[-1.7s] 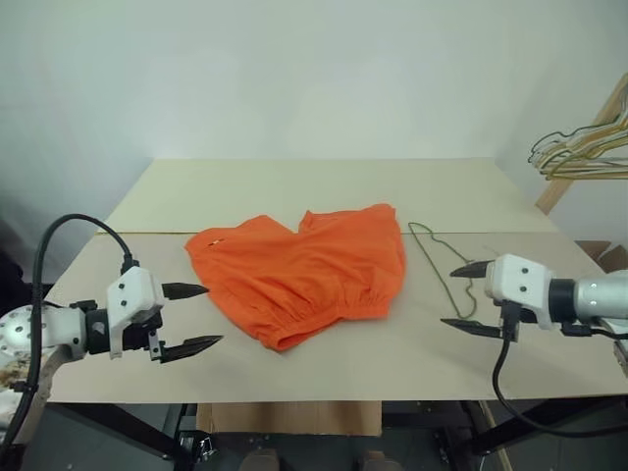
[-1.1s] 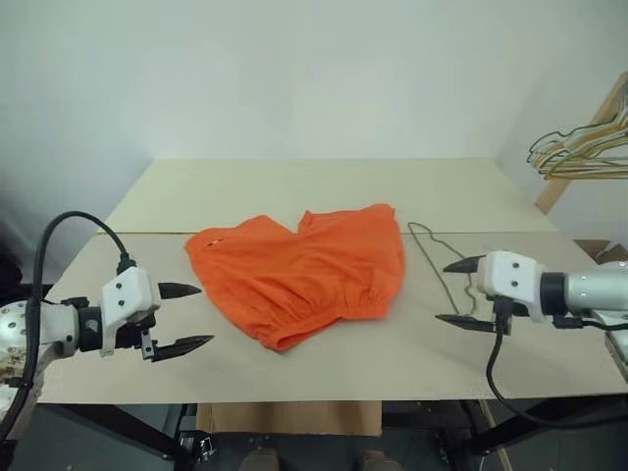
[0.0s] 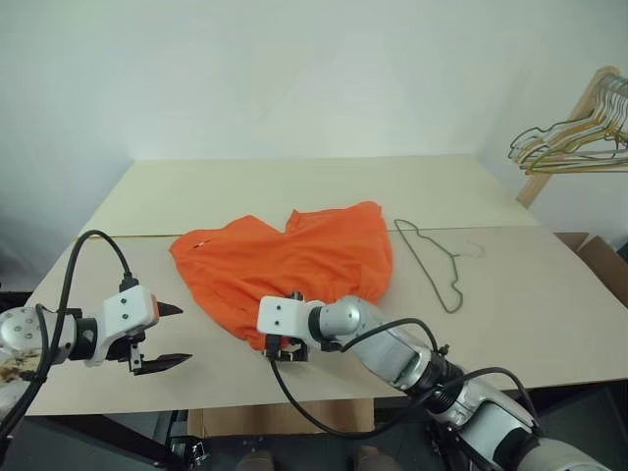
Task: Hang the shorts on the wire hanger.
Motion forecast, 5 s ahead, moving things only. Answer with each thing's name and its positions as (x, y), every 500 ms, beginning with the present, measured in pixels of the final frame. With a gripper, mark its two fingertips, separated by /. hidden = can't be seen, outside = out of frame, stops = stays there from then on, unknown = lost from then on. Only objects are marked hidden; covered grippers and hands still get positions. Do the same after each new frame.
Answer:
orange shorts: (287, 272) (289, 271) (291, 269) (303, 277) (319, 289) (320, 289) (325, 286) (300, 278) (283, 275) (295, 290) (308, 305)
green wire hanger: (437, 261) (437, 261) (437, 261) (434, 261) (430, 261) (430, 261) (431, 261) (425, 259) (422, 258) (419, 257) (415, 256)
left gripper: (184, 311)/(193, 355) (183, 313)/(193, 356) (183, 314)/(194, 356) (187, 307)/(196, 350) (200, 303)/(200, 345) (218, 315)/(209, 348) (217, 315)/(217, 321) (198, 338)/(199, 342) (187, 356)/(188, 360) (205, 359)/(203, 370) (222, 363)/(218, 381)
right gripper: (271, 316)/(263, 352) (265, 327)/(262, 345) (272, 334)/(272, 341) (324, 335)/(325, 342) (379, 329)/(381, 339) (378, 320)/(380, 330) (380, 318)/(381, 329) (341, 258)/(341, 266) (317, 215)/(318, 222) (354, 257)/(358, 270) (392, 299)/(399, 318)

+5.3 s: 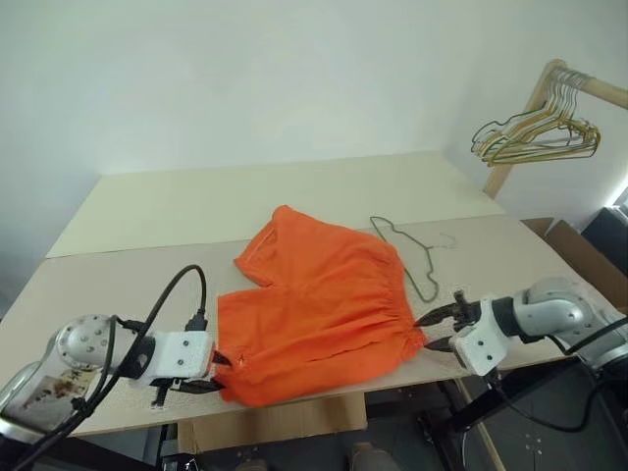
orange shorts: (315, 314) (314, 315) (312, 317) (308, 319) stops
green wire hanger: (413, 255) (414, 254) (415, 252) (402, 253) (389, 253) (427, 226) (380, 173) (309, 144) (300, 160) (296, 171) (289, 157)
left gripper: (233, 365)/(227, 387) (239, 326)/(233, 369) (249, 288)/(245, 342) (254, 289)/(250, 343) (258, 289)/(254, 343) (268, 265)/(273, 313) (288, 204)/(297, 231) (298, 160)/(299, 163) (293, 162)/(294, 165) (287, 170)/(288, 173) (274, 165)/(275, 169)
right gripper: (414, 325)/(423, 346) (414, 298)/(419, 321) (418, 273)/(412, 285) (415, 275)/(410, 284) (412, 278)/(407, 284) (434, 253)/(429, 258) (395, 227)/(392, 230) (337, 224)/(333, 226) (334, 233)/(328, 238) (348, 243)/(336, 259) (370, 273)/(373, 289)

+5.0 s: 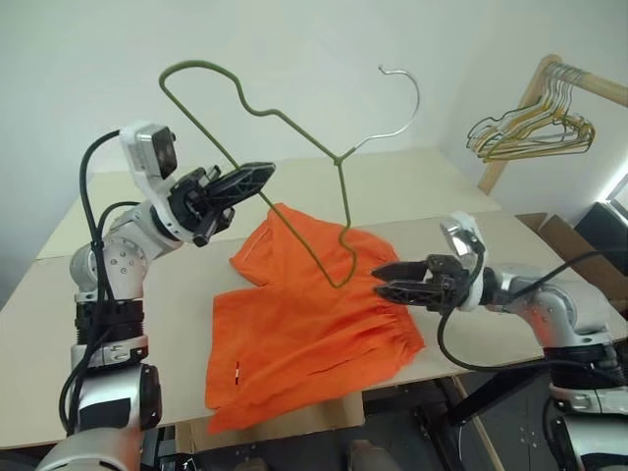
orange shorts: (307, 319) (311, 319) (311, 319) (312, 319) (308, 319) (302, 321) (303, 321) (304, 322) (299, 322) (300, 323) (291, 324)
green wire hanger: (289, 157) (304, 164) (306, 174) (361, 202) (453, 285) (491, 326) (478, 327) (468, 329) (467, 314) (439, 308) (417, 295)
left gripper: (274, 165)/(275, 169) (287, 169)/(289, 173) (290, 179)/(291, 182) (292, 223)/(296, 246) (290, 273)/(289, 316) (285, 283)/(279, 327) (280, 287)/(274, 330) (274, 288)/(268, 333) (275, 287)/(270, 332) (274, 291)/(269, 336) (273, 293)/(268, 336)
right gripper: (370, 273)/(373, 289) (338, 273)/(339, 290) (331, 284)/(330, 287) (376, 296)/(376, 300) (476, 356)/(476, 360) (523, 400)/(523, 404) (510, 398)/(510, 402) (498, 401)/(498, 405) (496, 387)/(496, 391) (464, 372)/(464, 376) (444, 355)/(444, 359)

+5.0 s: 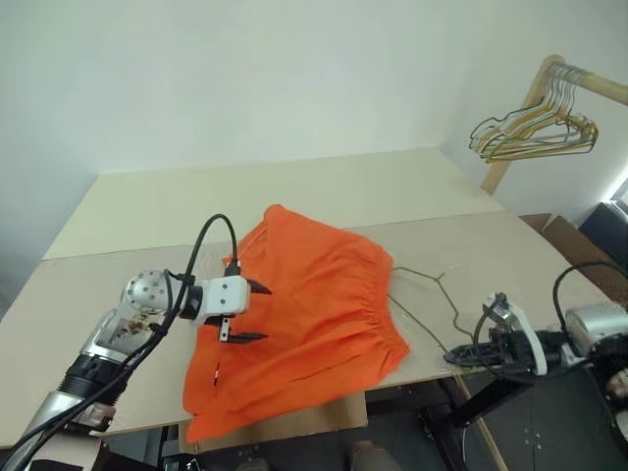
orange shorts: (291, 324) (295, 321) (306, 309) (302, 304) (287, 314) (280, 318) (276, 321) (276, 322) (275, 322) (273, 322) (269, 322)
green wire hanger: (417, 295) (404, 283) (407, 255) (395, 229) (360, 234) (350, 234) (342, 238) (339, 241) (338, 240) (332, 231) (327, 227)
left gripper: (273, 293)/(268, 336) (266, 299)/(263, 341) (266, 298)/(263, 341) (294, 170)/(303, 218) (304, 177)/(296, 218) (307, 203)/(298, 233) (302, 214)/(297, 237) (302, 225)/(297, 243) (298, 236)/(296, 244) (291, 229)/(290, 235) (286, 227)/(285, 233)
right gripper: (444, 355)/(444, 359) (426, 340)/(426, 343) (415, 314)/(415, 317) (407, 296)/(407, 299) (392, 297)/(392, 300) (386, 295)/(386, 298) (382, 297)/(382, 300) (381, 297)/(381, 300) (387, 293)/(385, 300) (416, 284)/(403, 303) (384, 295)/(369, 307)

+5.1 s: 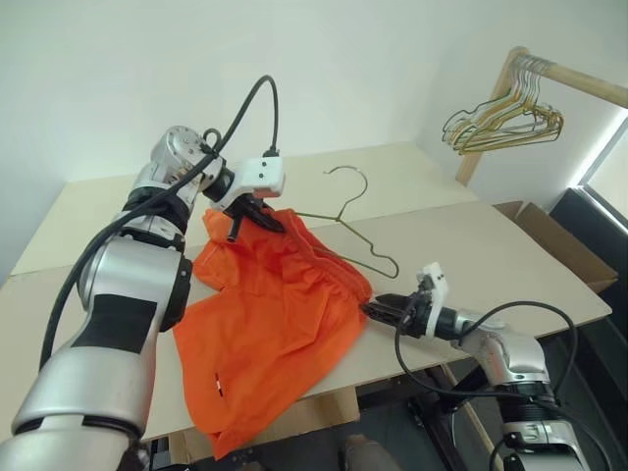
orange shorts: (268, 322) (268, 321) (278, 316) (283, 315) (285, 315) (286, 318) (314, 296) (326, 288) (328, 285) (335, 285) (340, 289)
green wire hanger: (326, 227) (327, 223) (317, 220) (311, 218) (304, 223) (297, 237) (307, 225) (307, 215) (316, 213) (322, 215) (326, 217)
left gripper: (286, 227)/(285, 233) (286, 224)/(285, 230) (277, 223)/(276, 229) (271, 220)/(270, 224) (263, 221)/(262, 226) (252, 230)/(251, 235) (258, 222)/(257, 226) (261, 226)/(261, 231) (270, 223)/(270, 227) (277, 227)/(277, 231) (282, 229)/(282, 234)
right gripper: (375, 298)/(360, 307) (357, 302)/(352, 306) (367, 292)/(366, 295) (376, 289)/(375, 292) (378, 288)/(377, 291) (379, 288)/(378, 291) (389, 239)/(389, 244) (380, 211)/(379, 217) (375, 212)/(373, 220) (383, 207)/(376, 228) (382, 215)/(374, 235)

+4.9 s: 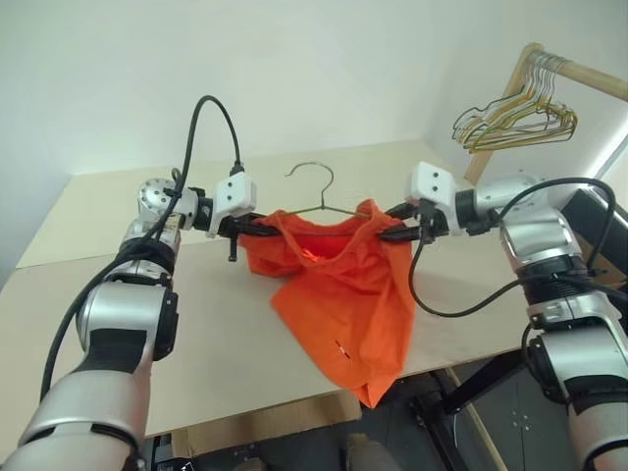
orange shorts: (339, 288) (347, 293) (351, 297) (384, 274) (449, 268) (497, 254) (545, 240) (546, 247) (543, 258) (545, 255) (542, 251)
green wire hanger: (325, 217) (331, 219) (338, 223) (402, 189) (516, 204) (563, 192) (610, 180) hidden hidden hidden hidden
left gripper: (281, 229)/(281, 234) (286, 233)/(286, 236) (278, 202)/(278, 233) (239, 117)/(261, 154) (264, 127)/(281, 173) (274, 141)/(290, 184) (285, 156)/(300, 195) (287, 161)/(302, 201) (289, 166)/(303, 207) (289, 169)/(303, 209) (241, 200)/(259, 235)
right gripper: (384, 213)/(376, 235) (375, 223)/(367, 235) (378, 235)/(375, 241) (430, 221)/(428, 226) (517, 227)/(516, 233) (552, 209)/(551, 214) (587, 190)/(585, 196) outside outside outside (585, 114)/(543, 118)

